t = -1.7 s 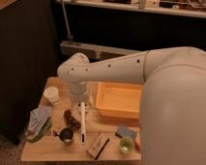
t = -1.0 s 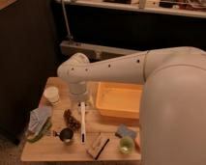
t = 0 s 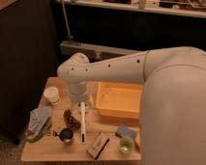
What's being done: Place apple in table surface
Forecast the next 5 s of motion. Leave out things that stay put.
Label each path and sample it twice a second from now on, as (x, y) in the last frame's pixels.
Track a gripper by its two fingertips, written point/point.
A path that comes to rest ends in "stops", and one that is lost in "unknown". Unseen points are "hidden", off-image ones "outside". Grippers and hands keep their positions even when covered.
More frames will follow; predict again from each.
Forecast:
robot's right gripper: (72, 109)/(92, 106) (76, 108)/(97, 107) (95, 112)/(117, 114) (110, 117)/(134, 123) (110, 118)/(133, 123) (110, 117)/(133, 123) (120, 114)/(143, 122) (149, 115)/(173, 128) (156, 116)/(177, 131) (153, 114)/(171, 131) (146, 116)/(163, 131)

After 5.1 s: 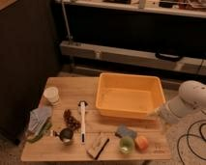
red-yellow apple: (141, 143) (141, 143) (141, 143) (141, 143) (141, 143) (141, 143) (141, 143) (140, 143) (139, 144) (136, 145) (136, 146)
blue sponge: (126, 133) (126, 133) (126, 133) (126, 133) (126, 133) (126, 133) (126, 133) (125, 133) (123, 133) (121, 134) (121, 135)
green cup: (127, 145) (127, 145) (127, 145) (127, 145) (127, 145) (127, 145) (127, 145) (126, 146) (126, 146) (123, 148) (122, 149)
robot's right gripper: (145, 116)/(162, 131) (143, 118)/(158, 135) (140, 119)/(155, 136) (137, 123)/(153, 140) (138, 125)/(152, 142) (138, 126)/(152, 143) (137, 127)/(151, 143) (134, 129)/(147, 145) (133, 132)/(146, 149) (130, 133)/(144, 150) (130, 135)/(144, 152)

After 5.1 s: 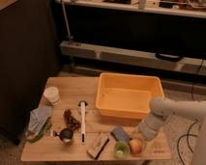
red-yellow apple: (136, 146) (136, 146) (137, 146) (137, 145) (139, 139) (142, 129) (143, 123) (134, 118) (124, 112) (117, 113) (114, 119)
robot's right gripper: (130, 136)/(144, 151) (136, 142)/(140, 146) (139, 143)/(140, 144) (139, 143)/(140, 144) (140, 136)/(142, 137) (145, 125)/(146, 126) (145, 120)/(147, 121) (131, 110)/(133, 110) (119, 105)/(121, 105) (118, 112)/(120, 112) (114, 117)/(115, 118)

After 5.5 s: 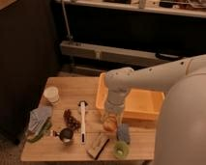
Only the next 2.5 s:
robot's right gripper: (110, 121)/(112, 121) (110, 121)/(111, 121) (109, 121)/(112, 121) (101, 121)/(117, 123) (98, 120)/(120, 124) (98, 120)/(121, 123)

